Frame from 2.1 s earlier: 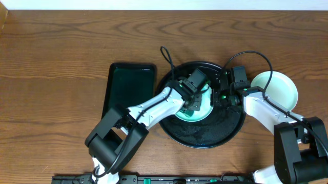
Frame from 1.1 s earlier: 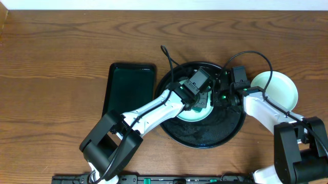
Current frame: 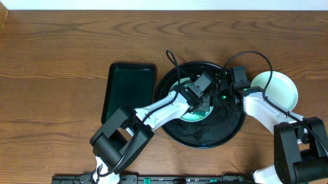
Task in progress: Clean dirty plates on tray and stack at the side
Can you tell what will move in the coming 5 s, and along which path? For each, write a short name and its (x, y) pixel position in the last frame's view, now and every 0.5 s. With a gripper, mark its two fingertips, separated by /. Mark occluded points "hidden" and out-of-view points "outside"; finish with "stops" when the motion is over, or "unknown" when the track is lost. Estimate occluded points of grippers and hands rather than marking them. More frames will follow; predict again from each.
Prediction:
green sponge: (201, 106) (192, 104) (182, 99) (168, 94) (143, 94) (126, 99) (127, 103) (127, 103) (127, 102) stops
robot's left gripper: (201, 102)/(202, 102) (192, 100)/(193, 100) (183, 95)/(184, 95) (173, 84)/(174, 84) (136, 87)/(137, 87) (125, 95)/(126, 95) (126, 99)/(127, 99) (125, 99)/(128, 99) (124, 100)/(129, 100) (115, 84)/(126, 82) (78, 91)/(94, 80)

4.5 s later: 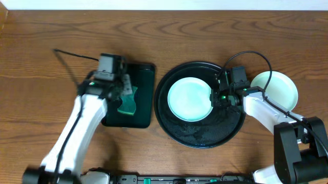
mint green plate: (191, 99) (191, 99) (191, 99) (192, 100) (192, 101) (190, 100) (177, 87) (163, 73) (149, 75) (144, 77) (138, 73)
robot's left gripper: (115, 84)/(126, 82) (78, 91)/(94, 80) (74, 94)/(91, 81) stops
robot's right gripper: (210, 98)/(212, 98) (210, 98)/(213, 98) (211, 98)/(212, 98) (212, 98)/(212, 98) (212, 98)/(212, 98) (215, 98)/(215, 98) (214, 82)/(214, 82) (188, 72)/(188, 72) (172, 72)/(172, 72) (167, 74)/(167, 74) (160, 66)/(160, 66)

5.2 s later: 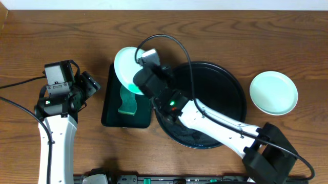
mint green plate: (134, 71) (131, 59) (127, 59) (124, 65) (126, 65) (126, 65) (126, 65) (126, 66) (128, 69) (155, 87) (180, 104)
robot's right gripper: (156, 63)/(156, 63) (148, 55)/(148, 55) (139, 58)/(139, 58) (136, 61)/(136, 61) (136, 61)/(136, 61) (136, 61)/(136, 61) (136, 61)/(136, 61) (136, 61)/(136, 61) (136, 61)/(136, 61) (136, 61)/(136, 61) (163, 53)/(163, 53)

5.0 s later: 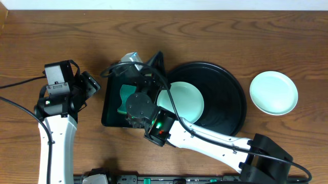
mint green plate: (180, 104) (180, 104) (180, 104) (180, 104) (180, 104) (180, 104) (178, 103) (177, 99) (175, 82) (175, 82) (162, 81)
robot's right gripper: (162, 53)/(162, 53) (176, 47)/(176, 47) (184, 59)/(196, 54) (190, 75)/(205, 72) (195, 85)/(212, 84) (189, 95)/(204, 93) (197, 94)/(197, 94) (198, 89)/(198, 89) (200, 76)/(200, 76) (201, 77)/(201, 77) (193, 75)/(193, 75)

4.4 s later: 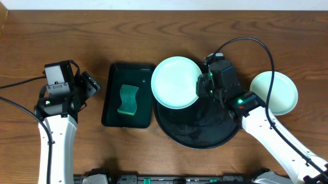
mint green plate: (177, 82) (164, 81) (150, 80) (142, 76) (138, 74) (140, 75) (145, 72) (150, 72) (181, 65) (248, 80) (277, 90)
robot's right gripper: (201, 76)/(201, 76) (197, 75)/(197, 75) (173, 74)/(173, 74) (161, 67)/(161, 67) (152, 67)/(152, 67) (152, 68)/(152, 68) (158, 64)/(158, 64) (173, 69)/(173, 69) (210, 64)/(210, 64) (283, 85)/(283, 85) (310, 107)/(310, 107)

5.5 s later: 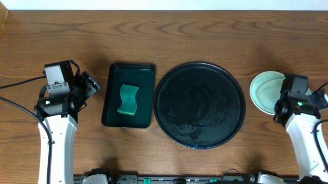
mint green plate: (282, 96) (279, 96) (274, 92) stops
robot's right gripper: (301, 111)/(301, 111) (293, 114)/(293, 114) (286, 109)/(290, 117) (260, 89)/(276, 97) (246, 84)/(268, 90) (246, 84)/(267, 90) (246, 84)/(267, 90) (246, 86)/(268, 92) (237, 118)/(259, 123) (240, 113)/(263, 117) (238, 109)/(263, 109)

